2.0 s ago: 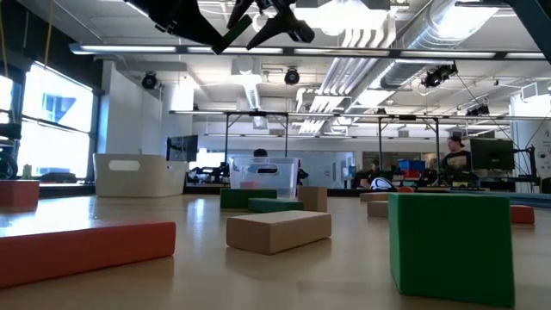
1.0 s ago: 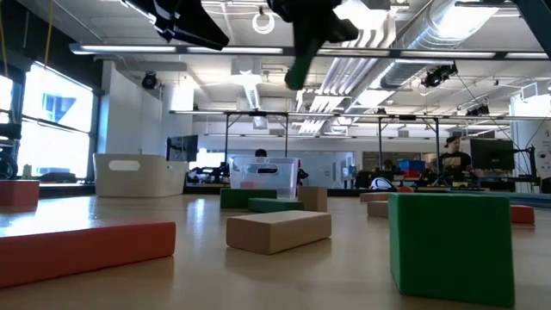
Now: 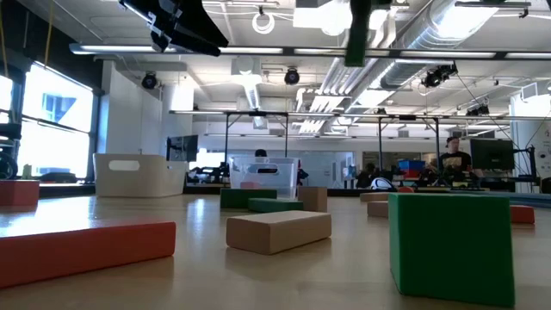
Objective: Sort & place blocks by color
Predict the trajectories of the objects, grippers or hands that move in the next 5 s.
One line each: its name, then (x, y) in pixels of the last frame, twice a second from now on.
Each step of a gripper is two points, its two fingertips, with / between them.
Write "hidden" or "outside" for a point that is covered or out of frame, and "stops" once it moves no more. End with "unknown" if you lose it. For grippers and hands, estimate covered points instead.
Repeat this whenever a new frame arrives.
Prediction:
robot's left gripper: (222, 54)/(229, 48) (220, 57)/(228, 49) (201, 81)/(211, 72) (196, 87)/(206, 74) (191, 86)/(200, 73) (180, 100)/(190, 93) (183, 107)/(192, 104) (182, 113)/(190, 112) (180, 115)/(189, 115) (175, 117)/(185, 117) (175, 117)/(185, 117)
robot's right gripper: (359, 28)/(359, 30) (543, 31)/(543, 32) outside outside outside outside (465, 37)/(473, 55) (367, 74)/(377, 86) (339, 90)/(341, 89) (356, 143)/(348, 137) (369, 169)/(359, 166)

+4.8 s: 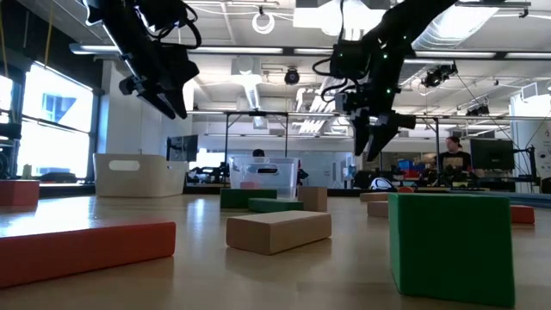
tan wooden plank: (383, 198) (383, 198) (383, 198) (387, 199) (380, 183) (364, 158) (322, 115) (281, 71) (253, 41) (246, 31) (243, 31)
red cylinder block: (405, 195) (405, 195) (405, 195) (415, 195) (457, 197) (497, 198) (499, 198) (501, 198) (497, 198) (485, 197) (488, 198)
robot's left gripper: (175, 117)/(185, 117) (175, 117)/(185, 117) (175, 117)/(185, 117) (175, 117)/(184, 117) (175, 117)/(184, 117) (178, 119)/(188, 118) (195, 110)/(205, 105) (227, 82)/(234, 72) (243, 44)/(243, 25) (245, 39)/(240, 12) (246, 49)/(251, 30)
robot's right gripper: (367, 162)/(357, 157) (374, 183)/(362, 179) (376, 197)/(363, 192) (379, 204)/(369, 200) (374, 201)/(370, 199) (335, 149)/(335, 148) (289, 80)/(293, 82) (249, 32)/(253, 36) (236, 12)/(240, 18) (232, 1)/(236, 8) (232, 0)/(237, 7)

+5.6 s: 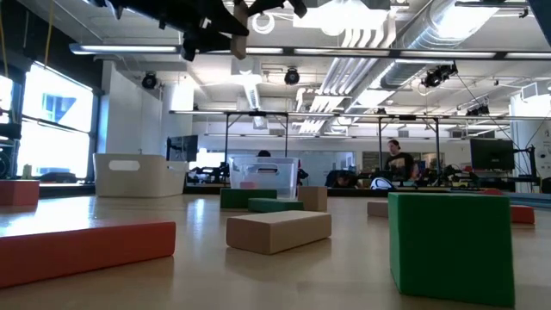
tan wooden plank: (239, 30) (231, 37) (211, 61) (179, 109) (161, 141) hidden hidden hidden hidden hidden hidden
red cylinder block: (491, 198) (510, 199) (525, 199) (529, 200) (515, 199) (502, 198) (496, 198) (500, 199) (508, 199) (514, 199) (521, 200)
robot's left gripper: (241, 48)/(249, 38) (241, 47)/(243, 45) (230, 67)/(231, 67) (187, 115)/(189, 114) (167, 151)/(171, 151) (161, 154)/(171, 153) (171, 137)/(182, 133) (176, 118)/(187, 111) (180, 117)/(190, 110) (185, 115)/(194, 108) (186, 114)/(195, 108)
robot's right gripper: (235, 2)/(240, 7) (235, 5)/(238, 9) (242, 16)/(242, 16) (254, 35)/(255, 35) (286, 70)/(286, 70) (307, 82)/(310, 83) (329, 85)/(334, 86) (359, 100)/(365, 99) (427, 119)/(435, 116) (466, 143)/(481, 141) (489, 166)/(506, 164)

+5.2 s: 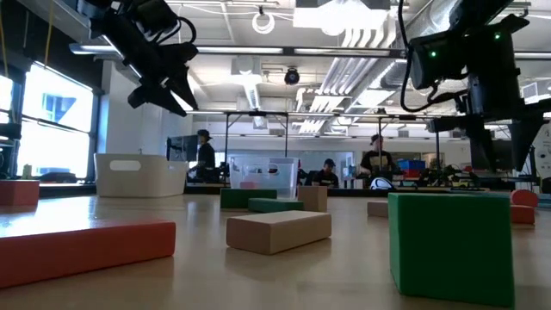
red cylinder block: (523, 200) (522, 200) (519, 199) (525, 200) (535, 200) (529, 200) (526, 200) (512, 197) (434, 177) (334, 126) (290, 96)
robot's right gripper: (497, 173)/(515, 171) (507, 187)/(525, 183) (511, 192)/(529, 188) (508, 193)/(526, 188) (525, 205)/(545, 200) (518, 206)/(536, 202) (522, 210)/(538, 206) (517, 207)/(529, 204) (429, 187)/(438, 187) (324, 124)/(329, 128) (283, 86)/(286, 92)

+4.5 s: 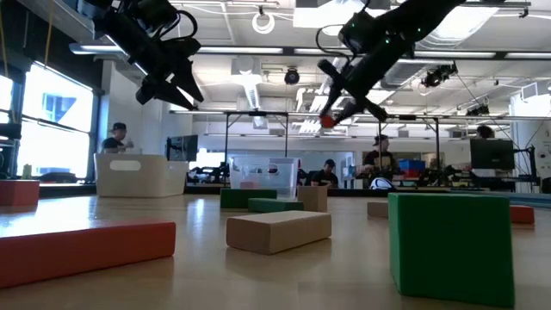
red cylinder block: (327, 122) (288, 98) (272, 133) (269, 175) (270, 189) stops
green rectangular block: (248, 199) (248, 199) (248, 199) (248, 199) (248, 199) (248, 199) (248, 199) (248, 199) (248, 199) (275, 173) (307, 143)
robot's left gripper: (194, 108)/(202, 101) (193, 108)/(202, 101) (192, 109)/(201, 102) (195, 108)/(203, 101) (191, 98)/(198, 89) (181, 78)/(188, 66) (179, 75)/(185, 63) (179, 76)/(186, 63) (179, 76)/(186, 64) (171, 83)/(178, 71) (171, 83)/(178, 72)
robot's right gripper: (321, 120)/(326, 125) (279, 86)/(283, 92) (268, 129)/(273, 133) (267, 143)/(277, 149) (256, 122)/(267, 132) (240, 102)/(246, 113) (237, 102)/(238, 108) (240, 155)/(238, 158) (251, 206)/(250, 203) (266, 203)/(267, 203) (302, 157)/(303, 157)

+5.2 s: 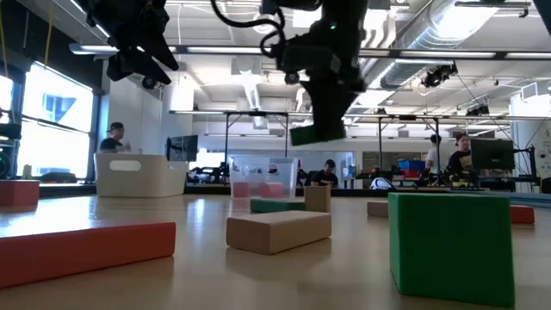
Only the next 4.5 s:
green rectangular block: (318, 133) (398, 91) (472, 51) (536, 28) hidden hidden hidden hidden hidden hidden
robot's left gripper: (171, 83)/(178, 72) (157, 94)/(165, 85) (149, 99)/(159, 89) (146, 101)/(158, 89) (131, 107)/(145, 97) (99, 115)/(116, 108) (79, 119)/(99, 115) (58, 130)/(82, 131) (17, 150)/(45, 155) (10, 156)/(39, 163)
robot's right gripper: (321, 141)/(322, 141) (403, 99)/(404, 99) (474, 62)/(475, 62) outside outside outside outside outside outside outside

